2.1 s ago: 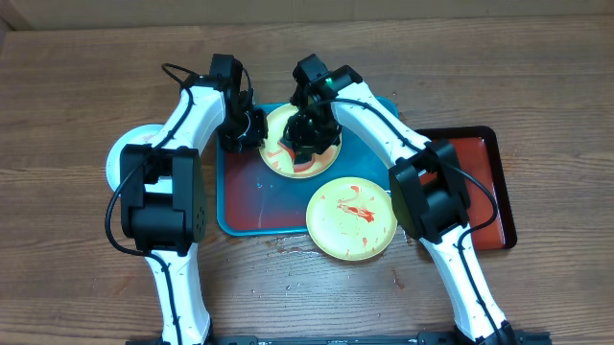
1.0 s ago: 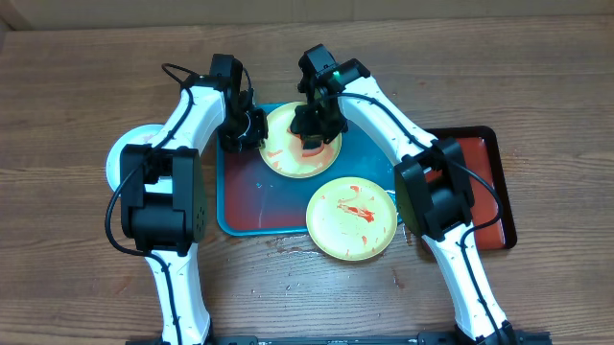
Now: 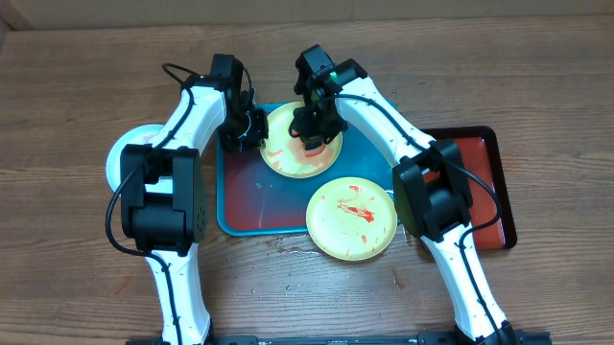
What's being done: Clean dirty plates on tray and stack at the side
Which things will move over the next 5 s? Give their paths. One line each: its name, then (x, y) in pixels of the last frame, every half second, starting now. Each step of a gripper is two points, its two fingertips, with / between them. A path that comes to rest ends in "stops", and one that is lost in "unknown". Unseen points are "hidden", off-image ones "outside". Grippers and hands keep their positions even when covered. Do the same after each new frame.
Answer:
yellow plate: (301, 140) (301, 140) (300, 142) (301, 141) (301, 141) (287, 135) (270, 127) (251, 119) (240, 115) (229, 111) (241, 114)
red sponge with dark scouring pad: (313, 143) (321, 145) (309, 151) (321, 140) (344, 108) (356, 98) (365, 95) (373, 93) stops
robot's left gripper: (262, 146)/(262, 146) (262, 146)/(262, 146) (262, 146)/(262, 146) (262, 146)/(262, 146) (262, 146)/(262, 146) (245, 138)/(245, 138) (214, 109)/(214, 109) (211, 99)/(211, 99) (213, 105)/(213, 105) (184, 116)/(184, 116) (196, 116)/(196, 116)
robot's right gripper: (309, 139)/(309, 139) (320, 140)/(320, 140) (306, 141)/(306, 141) (324, 138)/(324, 138) (344, 105)/(345, 105) (377, 93)/(377, 93) stops

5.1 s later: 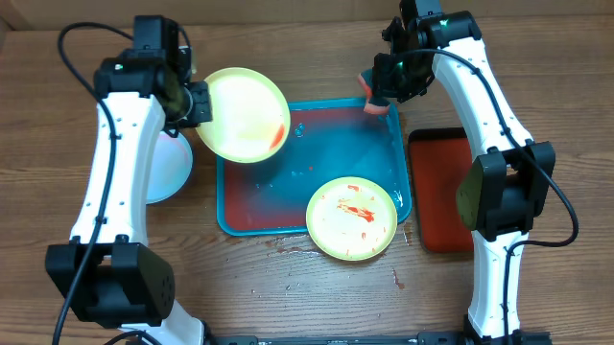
yellow plate: (244, 115) (170, 140) (145, 164) stops
yellow plate: (351, 218) (351, 218) (351, 218) (351, 218) (351, 218) (351, 218) (352, 219) (349, 213) (330, 185) (318, 169) (317, 163)
red sponge with dark scouring pad: (373, 93) (373, 93) (373, 93) (373, 93) (373, 93) (373, 94) (373, 94) (373, 95) (363, 94) (341, 101) (327, 125)
robot's left gripper: (192, 116)/(192, 116) (132, 161)/(132, 161) (113, 191)/(117, 187) (126, 169)/(151, 151) (281, 152)/(309, 157) (306, 177)/(330, 187) (311, 184)/(332, 194) (323, 201)/(323, 201) (284, 167)/(284, 167) (277, 164)/(277, 164) (276, 162)/(277, 162)
robot's right gripper: (376, 92)/(376, 93) (376, 92)/(376, 92) (376, 92)/(376, 92) (376, 92)/(376, 92) (376, 93)/(376, 93) (377, 94)/(377, 94) (377, 94)/(377, 94) (377, 96)/(377, 96) (358, 93)/(358, 93) (341, 100)/(341, 100) (327, 124)/(327, 124)

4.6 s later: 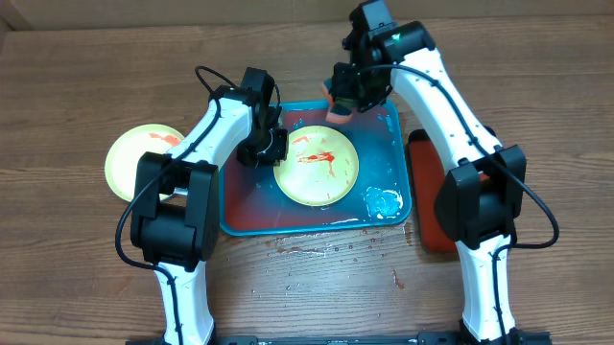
yellow plate: (316, 166) (317, 162) (318, 158) stops
red sponge with dark scouring pad: (337, 103) (322, 129) (303, 147) (311, 154) (328, 145) (331, 145) (325, 152) (318, 159) (329, 152) (339, 147) (332, 157)
robot's right gripper: (337, 103)/(337, 103) (323, 127)/(323, 127) (299, 147)/(300, 147) (323, 149)/(323, 149) (348, 137)/(348, 137) (318, 164)/(318, 164) (352, 150)/(352, 150) (318, 146)/(318, 146) (343, 160)/(343, 160) (325, 140)/(325, 140) (321, 163)/(322, 163)

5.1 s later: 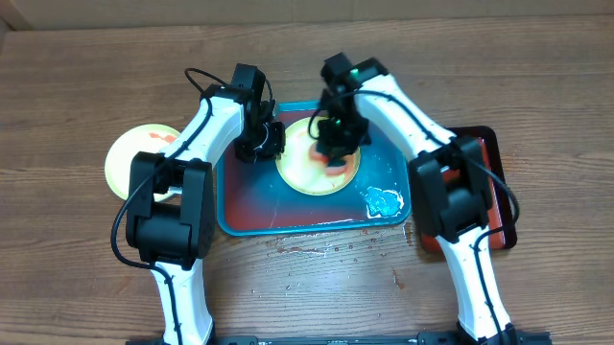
yellow plate: (318, 156) (309, 153) (294, 137) (279, 121) (251, 114) (215, 115) (150, 146) (149, 164) stops
red sponge with dark scouring pad: (331, 159) (353, 110) (383, 91) (414, 71) (426, 63) (426, 63) (426, 64) (426, 67) (430, 85) (446, 140) (449, 152)
robot's left gripper: (278, 157)/(278, 157) (269, 154)/(269, 154) (246, 122)/(246, 122) (256, 105)/(256, 105) (257, 110)/(257, 110) (167, 125)/(167, 125) (100, 176)/(101, 175) (117, 197)/(134, 180) (155, 146)/(186, 134) (183, 124)/(224, 117) (183, 124)/(225, 117)
robot's right gripper: (334, 157)/(334, 157) (355, 108)/(355, 108) (426, 63)/(427, 63) (429, 63)/(429, 63) (429, 64)/(429, 64) (429, 64)/(429, 64) (429, 65)/(429, 65) (429, 67)/(429, 67) (432, 85)/(432, 85) (450, 136)/(450, 136) (453, 165)/(465, 168)

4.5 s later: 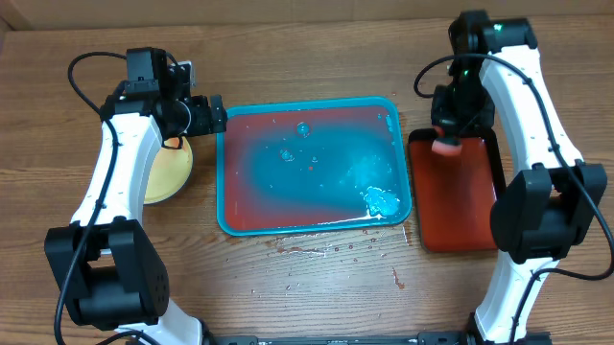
red sponge with dark scouring pad: (446, 140) (449, 152) (453, 164) (456, 176) stops
robot's left gripper: (183, 124)/(224, 117) (183, 124)/(225, 117) (183, 126)/(225, 119) (164, 119)/(212, 113) (150, 116)/(201, 109) stops
robot's right gripper: (450, 136)/(450, 136) (453, 165)/(465, 168) (439, 97)/(468, 102) (422, 72)/(465, 78) (419, 63)/(468, 70) (416, 42)/(466, 49) (415, 30)/(464, 36) (418, 25)/(468, 32) (440, 15)/(494, 23) (473, 89)/(528, 96) (475, 167)/(526, 173)

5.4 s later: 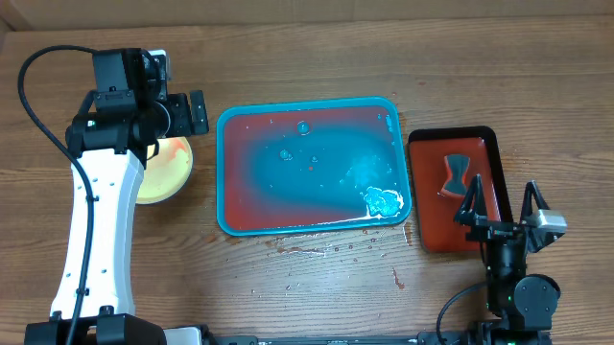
robot's left gripper: (150, 116)/(200, 109) (150, 116)/(200, 109) (150, 116)/(200, 109) (150, 116)/(200, 109) (136, 96)/(190, 92) (118, 151)/(177, 142) (130, 199)/(185, 187) (138, 212)/(190, 199) (136, 212)/(189, 200) (139, 209)/(194, 202) (140, 209)/(194, 202)
robot's right gripper: (476, 177)/(526, 183) (469, 187)/(517, 195) stops

